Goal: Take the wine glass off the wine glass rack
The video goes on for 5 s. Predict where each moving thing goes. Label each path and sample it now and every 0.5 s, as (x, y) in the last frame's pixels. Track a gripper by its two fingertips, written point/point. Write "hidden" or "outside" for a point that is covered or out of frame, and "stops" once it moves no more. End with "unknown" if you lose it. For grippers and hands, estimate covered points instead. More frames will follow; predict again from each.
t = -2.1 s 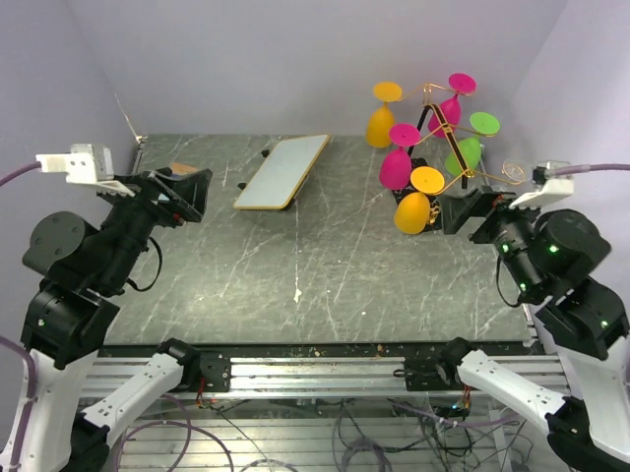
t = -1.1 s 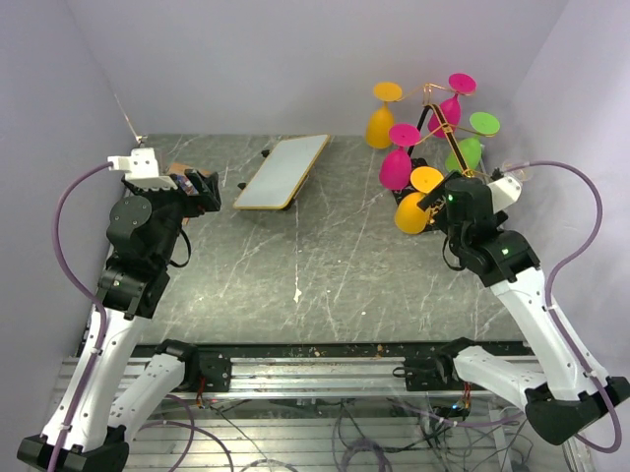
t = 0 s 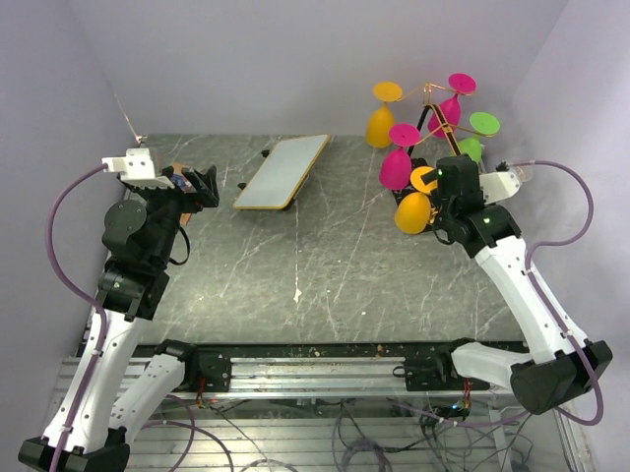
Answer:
robot's right gripper: (436, 174)/(454, 206) (431, 174)/(464, 196) (431, 145)/(467, 155) (434, 161)/(459, 170) (427, 167)/(446, 174) (427, 172)/(436, 177) (432, 173)/(437, 178) (432, 174)/(436, 179) (432, 176)/(433, 178) (431, 176)/(432, 177) (437, 181)/(437, 181)

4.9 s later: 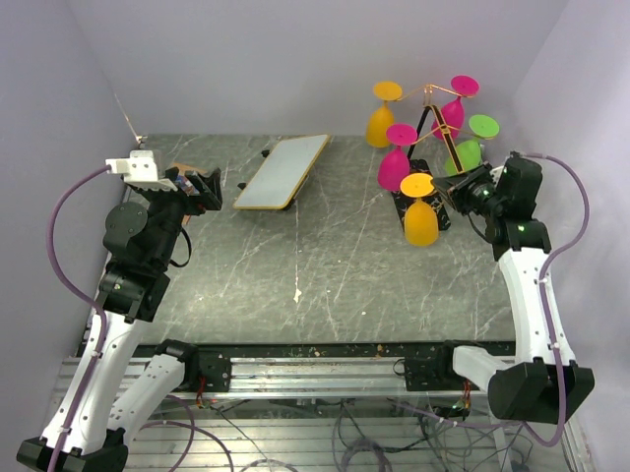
orange plastic wine glass: (420, 213) (427, 210) (431, 202) (418, 186) (377, 171) (333, 158) (318, 157) (320, 154) (315, 157) (311, 165) (302, 187)
robot's left gripper: (178, 168)/(217, 168) (178, 167)/(217, 167) (179, 167)/(218, 167) (180, 167)/(218, 167) (213, 168)/(245, 170) (282, 180)/(281, 177) (294, 183)/(286, 181) (279, 183)/(275, 183) (289, 181)/(282, 179) (288, 181)/(284, 179) (279, 197)/(279, 197)
robot's right gripper: (434, 181)/(434, 181) (446, 179)/(447, 180) (454, 171)/(455, 172) (439, 153)/(439, 154) (396, 140)/(396, 141) (367, 123)/(367, 124) (353, 128)/(353, 129) (361, 123)/(361, 124) (357, 126)/(356, 127) (355, 136)/(355, 136) (367, 150)/(367, 163)

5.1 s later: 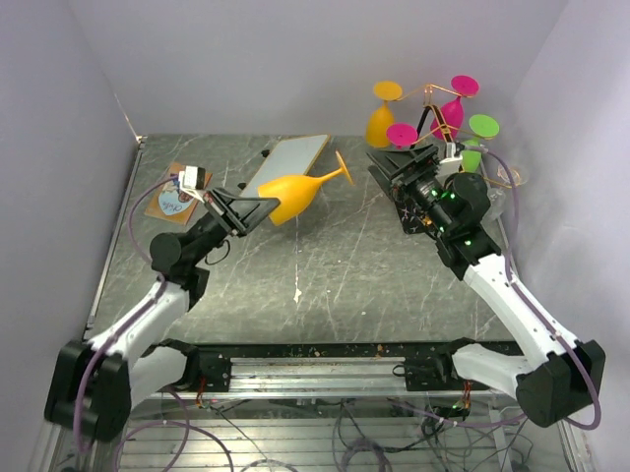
orange plastic wine glass: (300, 191) (259, 246) (199, 263) (196, 257) stops
robot's left gripper: (278, 200)/(278, 200) (253, 245)/(253, 245) (212, 255)/(212, 255) (212, 247)/(212, 247) (206, 250)/(209, 250) (187, 207)/(212, 199) (194, 165)/(222, 165) (204, 179)/(233, 186) stops
robot's right gripper: (369, 151)/(370, 165) (371, 169)/(389, 180) (386, 172)/(409, 181) (390, 179)/(414, 188) (389, 185)/(413, 193) (391, 191)/(417, 200) (405, 170)/(435, 182) (410, 130)/(435, 142) (406, 115)/(426, 127) (407, 117)/(422, 126) (408, 124)/(417, 131)

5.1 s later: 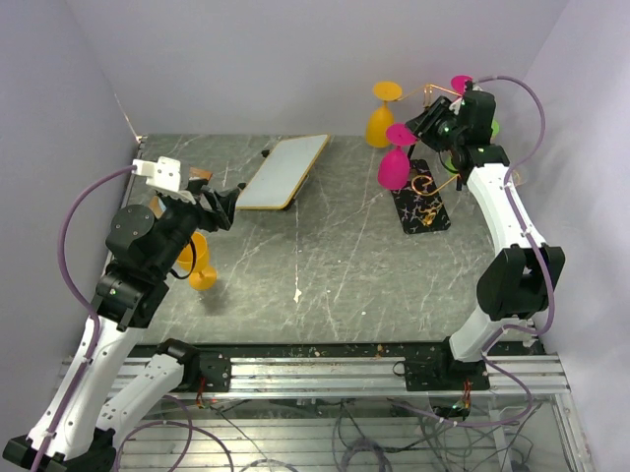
pink plastic wine glass: (396, 159) (396, 159) (401, 158) (399, 158) (400, 158) (409, 159) (420, 157) (395, 152) (356, 151) (321, 150) (325, 149)
robot's left gripper: (207, 180)/(238, 188) (208, 181)/(238, 189) (210, 181)/(240, 190) (210, 182)/(241, 190) (211, 181)/(241, 190) (211, 181)/(242, 189) (213, 181)/(243, 190) (214, 182)/(244, 190) (216, 182)/(246, 190) (238, 181)/(264, 185) (282, 173)/(290, 175)
robot's right gripper: (407, 125)/(415, 131) (409, 125)/(413, 131) (409, 125)/(412, 130) (407, 129)/(410, 134) (410, 133)/(411, 135) (416, 132)/(416, 133) (432, 130)/(432, 131) (424, 112)/(424, 112) (374, 105)/(374, 106) (355, 132)/(355, 132) (380, 134)/(379, 134)

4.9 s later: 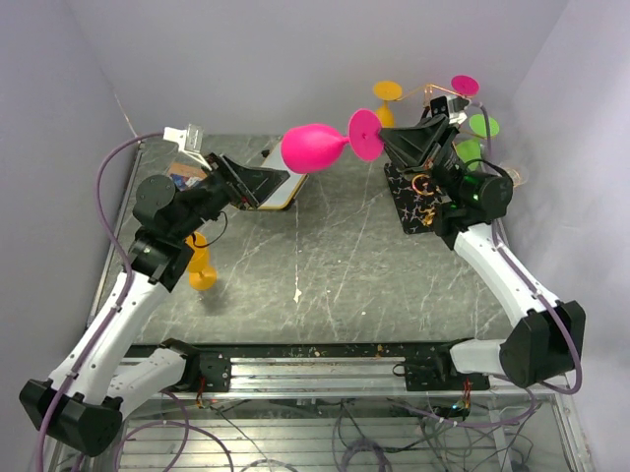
pink plastic wine glass: (326, 145) (324, 161) (317, 176) (290, 216) (259, 257) (246, 268) (242, 268) (238, 267) stops
robot's left gripper: (275, 172)/(288, 173) (291, 172)/(289, 176) (293, 184)/(293, 184) (278, 220)/(278, 220) (258, 247)/(258, 247) (260, 259)/(260, 259) (253, 257)/(253, 257) (242, 258)/(252, 258) (233, 199)/(259, 199) (227, 170)/(257, 175) (216, 166)/(246, 171)
robot's right gripper: (379, 130)/(377, 130) (382, 146)/(381, 146) (368, 159)/(362, 163) (353, 176)/(359, 185) (361, 188)/(385, 187) (375, 189)/(405, 183) (378, 193)/(409, 188) (384, 196)/(416, 192) (393, 199)/(426, 198) (400, 172)/(433, 182) (383, 113)/(412, 127)

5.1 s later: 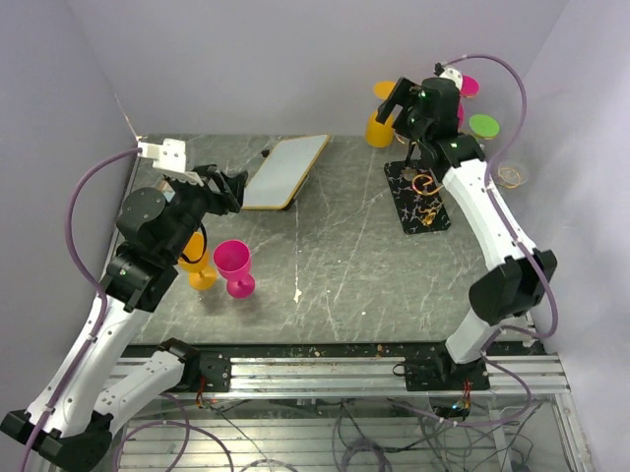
orange plastic wine glass: (382, 118) (382, 118) (382, 118) (383, 118) (386, 117) (392, 116) (398, 117) (402, 113) (405, 103) (391, 96) (377, 90)
robot's right gripper: (381, 108)/(410, 122) (383, 88)/(407, 100) (391, 78)/(412, 89) (393, 81)/(404, 89) (393, 85)/(397, 90) (395, 86)/(395, 87) (398, 91)/(399, 92) (410, 88)/(411, 89) (414, 76)/(414, 77) (399, 72)/(399, 73) (356, 70)/(356, 71)

